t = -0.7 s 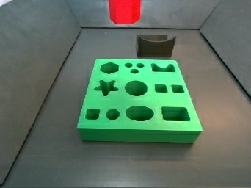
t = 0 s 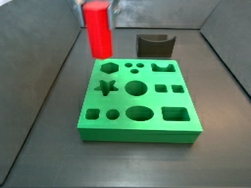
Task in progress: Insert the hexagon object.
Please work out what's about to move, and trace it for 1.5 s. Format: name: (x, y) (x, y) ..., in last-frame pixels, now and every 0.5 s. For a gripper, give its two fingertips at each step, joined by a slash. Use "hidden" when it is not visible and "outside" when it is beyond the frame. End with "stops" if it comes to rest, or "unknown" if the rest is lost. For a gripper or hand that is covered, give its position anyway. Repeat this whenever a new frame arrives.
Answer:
red hexagonal peg: (99, 30) (103, 43) (108, 49) (106, 49)
robot gripper: (83, 26)/(111, 29) (90, 38)/(113, 43) (97, 44)/(118, 50) (95, 44)/(116, 49)

